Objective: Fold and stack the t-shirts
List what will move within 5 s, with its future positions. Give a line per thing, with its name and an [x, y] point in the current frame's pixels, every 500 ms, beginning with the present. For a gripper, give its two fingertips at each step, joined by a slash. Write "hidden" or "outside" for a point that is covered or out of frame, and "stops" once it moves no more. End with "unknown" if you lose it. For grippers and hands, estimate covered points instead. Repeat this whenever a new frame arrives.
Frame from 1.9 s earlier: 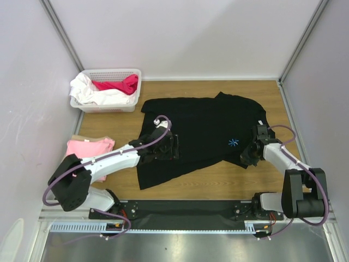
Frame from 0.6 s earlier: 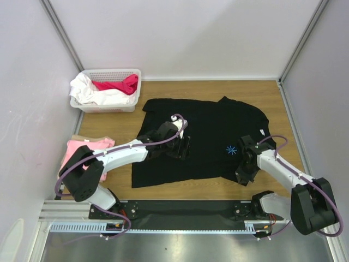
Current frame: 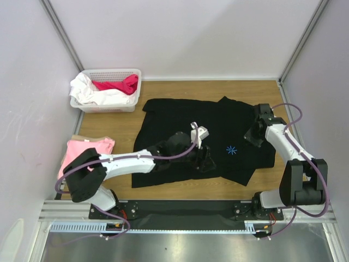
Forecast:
robot's left gripper: [207, 159]/[215, 166] [231, 181]/[239, 191] [239, 173]/[248, 184] [238, 172]/[247, 181] [241, 175]/[245, 179] [243, 180]/[243, 180] [241, 189]/[241, 189] [238, 197]/[238, 197] stops
robot's right gripper: [247, 143]/[247, 143] [258, 123]/[258, 123] [263, 118]/[263, 118] [264, 118]/[265, 119] [267, 117]/[268, 118] [270, 117]/[271, 118] [263, 125]/[264, 126] [250, 139]/[250, 140] [245, 145]/[245, 145] [242, 136]/[242, 137] [239, 131]/[239, 132]

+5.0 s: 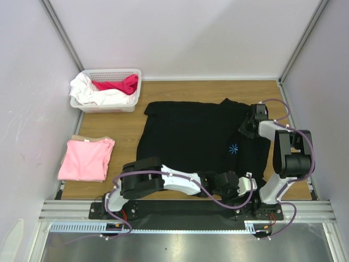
black t-shirt with blue star: [205, 145] [203, 143] [200, 141] [199, 138] [199, 138] [199, 138] [199, 138] [200, 139] [200, 141] [198, 150] [198, 150]
robot's left gripper: [238, 199]/[238, 199] [236, 192]/[236, 192] [235, 190]/[235, 190] [230, 204]/[230, 204] [214, 159]/[216, 162] [177, 151]/[183, 152] [176, 148]/[183, 149] [162, 143]/[176, 144] [159, 142]/[173, 143] [154, 141]/[169, 142] [153, 122]/[170, 122]
robot's right gripper: [240, 133]/[240, 133] [234, 124]/[235, 124] [232, 121]/[233, 121] [233, 118]/[233, 118] [235, 104]/[237, 106] [239, 144]/[240, 144] [240, 158]/[240, 158] [238, 166]/[238, 166] [228, 177]/[228, 177] [224, 194]/[224, 194] [221, 121]/[234, 129]

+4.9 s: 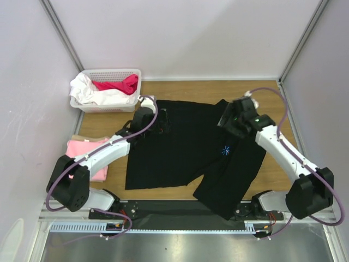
black t-shirt with blue star: [198, 150] [198, 150] [198, 150] [199, 154] [200, 159] [196, 161] [195, 162] [193, 167] stops
robot's left gripper: [153, 123]/[170, 123] [157, 107]/[174, 106] [163, 115]/[177, 115] [170, 130]/[183, 135] [171, 149]/[182, 158] [165, 140]/[179, 149] [151, 117]/[167, 120] [155, 114]/[171, 117] [179, 112]/[193, 118] [179, 120]/[193, 127] [176, 123]/[189, 130]
robot's right gripper: [218, 124]/[231, 132] [234, 112]/[247, 119] [230, 104]/[241, 111] [237, 103]/[249, 111] [233, 103]/[245, 107] [211, 105]/[222, 104] [212, 125]/[221, 123] [218, 147]/[229, 146] [228, 121]/[241, 124] [217, 131]/[228, 131] [218, 136]/[227, 135]

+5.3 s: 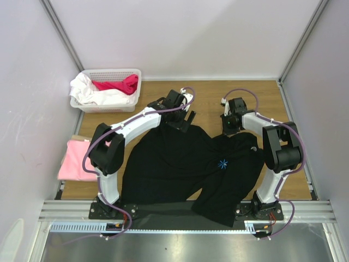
black t-shirt with blue star: [192, 168] [194, 165] [195, 162] [196, 162] [195, 163] [194, 164] [194, 164] [194, 164] [192, 166] stops
robot's right gripper: [223, 135]/[223, 135] [228, 115]/[228, 115] [232, 104]/[232, 104] [240, 100]/[240, 100] [234, 127]/[236, 128] [232, 123]/[243, 127] [230, 124]/[239, 130] [232, 126]/[232, 126] [210, 142]/[211, 141] [219, 139]/[231, 142] [207, 157]/[217, 158]

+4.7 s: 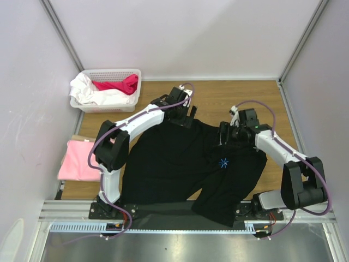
robot's left gripper: [176, 121]/[191, 126] [170, 127]/[185, 132] [165, 127]/[180, 133] [161, 126]/[176, 131] [155, 127]/[170, 132] [139, 132]/[155, 129] [142, 129]/[154, 122] [144, 129]/[152, 120] [145, 127]/[151, 118] [148, 125]/[150, 119] [148, 122]/[148, 122]
robot's right gripper: [212, 145]/[223, 147] [205, 154]/[215, 154] [206, 156]/[216, 155] [205, 157]/[215, 154] [208, 157]/[210, 156] [207, 148]/[207, 148] [208, 147]/[208, 147] [208, 146]/[208, 146] [208, 147]/[208, 147] [208, 146]/[208, 146] [216, 140]/[216, 140]

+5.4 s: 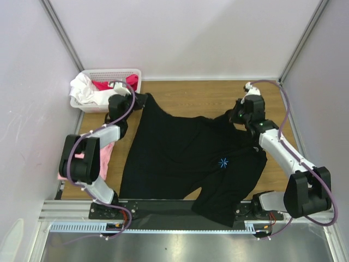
black t-shirt with blue star: [192, 159] [195, 140] [197, 128] [196, 129] [195, 134] [194, 131] [194, 127] [194, 125] [194, 128] [194, 133] [194, 138]
robot's left gripper: [146, 95]/[146, 95] [137, 76]/[137, 76] [119, 72]/[119, 72] [112, 86]/[112, 86] [121, 86]/[121, 86] [130, 75]/[130, 75] [138, 67]/[138, 67] [139, 65]/[139, 65] [140, 69]/[140, 69] [139, 80]/[139, 80] [136, 87]/[136, 87]
robot's right gripper: [229, 114]/[229, 114] [248, 70]/[248, 70] [259, 49]/[259, 49] [261, 57]/[261, 57] [250, 65]/[250, 65] [241, 62]/[241, 62] [238, 53]/[238, 53] [239, 59]/[239, 59] [243, 70]/[243, 70] [244, 87]/[244, 87] [244, 105]/[244, 105]

